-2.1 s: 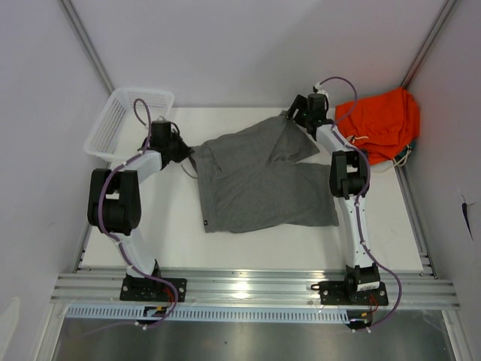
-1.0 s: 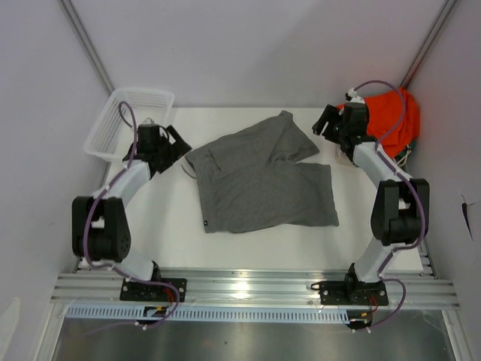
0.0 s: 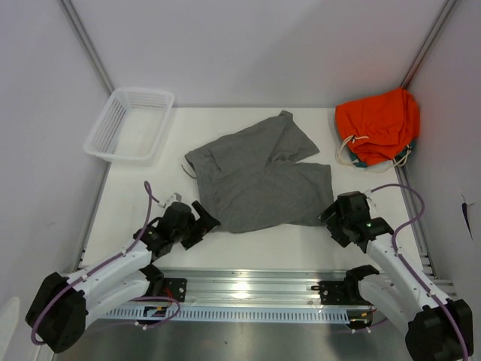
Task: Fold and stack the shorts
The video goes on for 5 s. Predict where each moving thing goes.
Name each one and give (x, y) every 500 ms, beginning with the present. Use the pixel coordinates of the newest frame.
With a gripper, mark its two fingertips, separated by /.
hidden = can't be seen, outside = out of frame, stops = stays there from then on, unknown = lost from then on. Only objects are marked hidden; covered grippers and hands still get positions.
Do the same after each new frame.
grey shorts: (262, 180) (262, 180) (262, 180) (262, 180) (266, 182) (271, 191) (272, 188) (274, 181) (273, 178) (270, 177) (270, 176)
robot's left gripper: (202, 237)/(219, 223) (210, 235)/(223, 220) (212, 232)/(221, 219) (215, 227)/(215, 227) (216, 231)/(216, 231) (223, 246)/(223, 246) (212, 219)/(212, 219) (206, 204)/(206, 204) (203, 187)/(203, 187) (204, 179)/(204, 179) (204, 175)/(204, 175)
robot's right gripper: (319, 219)/(332, 234) (323, 219)/(333, 234) (331, 216)/(335, 223) (334, 220)/(334, 220) (344, 215)/(344, 215) (362, 216)/(362, 216) (358, 193)/(358, 193) (344, 169)/(344, 169) (331, 143)/(331, 143) (321, 138)/(321, 138) (317, 141)/(317, 141)

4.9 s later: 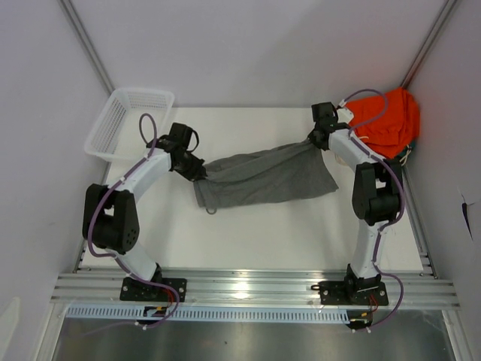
grey shorts: (270, 176) (268, 173) (268, 172) (268, 171) (268, 171) (268, 171) (268, 171) (268, 171) (267, 171) (254, 169) (239, 170)
robot's left gripper: (204, 177)/(204, 177) (202, 173)/(203, 171) (185, 176)/(198, 155) (179, 177)/(199, 163) (190, 190)/(209, 178) (196, 189)/(214, 179) (199, 190)/(216, 179) (206, 185)/(219, 174) (212, 181)/(212, 181) (194, 170)/(194, 170) (181, 159)/(181, 159)
robot's right gripper: (318, 142)/(318, 142) (315, 140)/(315, 140) (309, 121)/(322, 132) (292, 130)/(306, 136) (243, 158)/(244, 158) (222, 178)/(222, 178) (223, 180)/(223, 180) (223, 180)/(223, 180) (223, 180)/(223, 180) (251, 156)/(254, 156) (262, 171)/(264, 171)

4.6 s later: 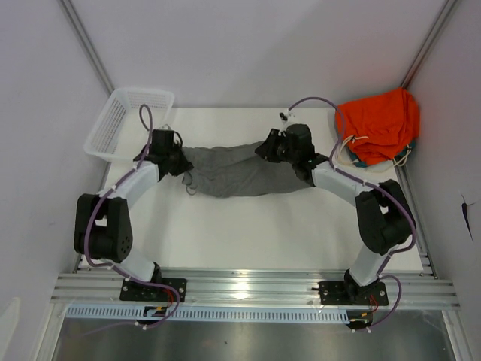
grey shorts: (251, 169) (237, 170) (224, 172) (217, 178) (216, 182) (218, 184) (222, 183) (229, 182) (236, 183) stops
robot's left gripper: (191, 167)/(191, 167) (180, 156)/(180, 156) (177, 160)/(177, 160) (176, 158)/(176, 158) (176, 160)/(176, 160) (176, 159)/(176, 159) (182, 157)/(182, 157) (199, 151)/(199, 151) (227, 161)/(227, 161) (242, 163)/(242, 163) (243, 166)/(264, 167)
robot's right gripper: (255, 151)/(258, 152) (260, 174)/(262, 174) (230, 188)/(230, 188) (205, 198)/(205, 198) (208, 194)/(208, 194) (250, 174)/(250, 174) (259, 186)/(259, 186) stops

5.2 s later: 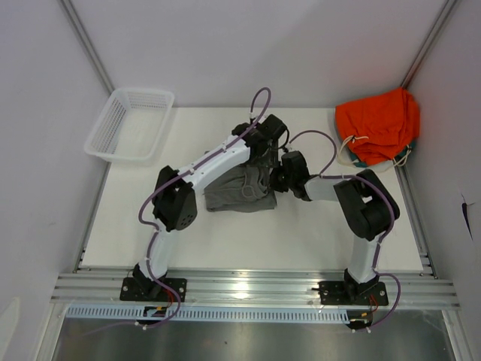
grey shorts: (240, 182) (245, 182) (248, 182) (249, 182) (251, 183) (251, 183) (252, 182) stops
robot's left gripper: (247, 166)/(269, 166) (225, 168)/(247, 165) (220, 188)/(240, 184) (223, 180)/(242, 176) (223, 180)/(242, 175) (222, 162)/(239, 156) (231, 165)/(246, 158) (225, 169)/(240, 160) (213, 142)/(230, 135) (238, 170)/(255, 167) (253, 171)/(267, 167)
robot's right gripper: (264, 184)/(264, 184) (278, 179)/(285, 181) (274, 170)/(280, 171) (265, 190)/(267, 190) (265, 187)/(266, 187) (255, 160)/(256, 161) (264, 163)/(265, 164) (264, 159)/(267, 163) (271, 141)/(286, 148) (283, 186)/(298, 195) (272, 186)/(286, 194)

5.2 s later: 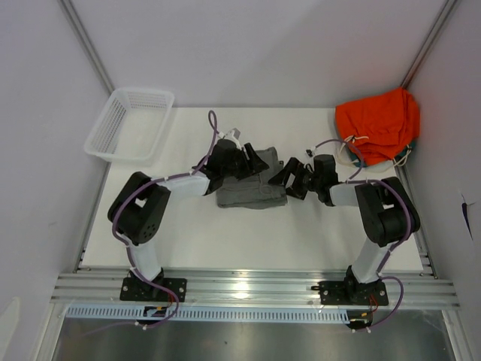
grey shorts: (251, 179) (247, 177) (246, 177) (244, 176) (242, 175) (250, 168) (269, 146) (276, 145) (290, 142) (337, 111) (359, 105)
robot's left gripper: (257, 171)/(268, 167) (248, 187)/(260, 181) (250, 186)/(260, 180) (252, 185)/(257, 182) (251, 186)/(258, 181) (245, 171)/(258, 165) (237, 174)/(252, 169) (234, 180)/(250, 175) (235, 180)/(250, 176) (235, 183)/(251, 179) (237, 182)/(253, 179)
robot's right gripper: (269, 182)/(282, 191) (266, 179)/(277, 188) (261, 180)/(271, 188) (258, 183)/(263, 188) (257, 182)/(259, 184) (266, 172)/(269, 173) (288, 142)/(291, 143) (292, 156)/(294, 158) (296, 148)/(299, 149) (355, 110)/(356, 112) (379, 94)/(379, 97)

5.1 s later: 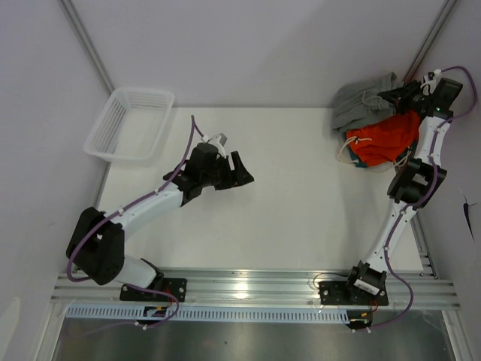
grey shorts: (363, 104) (370, 111) (372, 114) (376, 117) (381, 120) stops
robot's left gripper: (237, 182)/(253, 179) (240, 178)/(256, 175) (241, 180)/(257, 177) (241, 180)/(258, 177) (242, 181)/(259, 179) (242, 181)/(259, 179) (242, 182)/(259, 180) (240, 182)/(257, 180) (225, 178)/(245, 178) (200, 199)/(221, 200) (189, 212)/(209, 214)
robot's right gripper: (380, 95)/(380, 98) (390, 111)/(391, 114) (394, 119)/(396, 122) (398, 127)/(400, 129) (402, 133)/(405, 135) (396, 129)/(411, 138) (400, 123)/(418, 135) (417, 97)/(439, 112) (371, 104)/(397, 114) (320, 169)/(342, 171) (314, 187)/(334, 188)

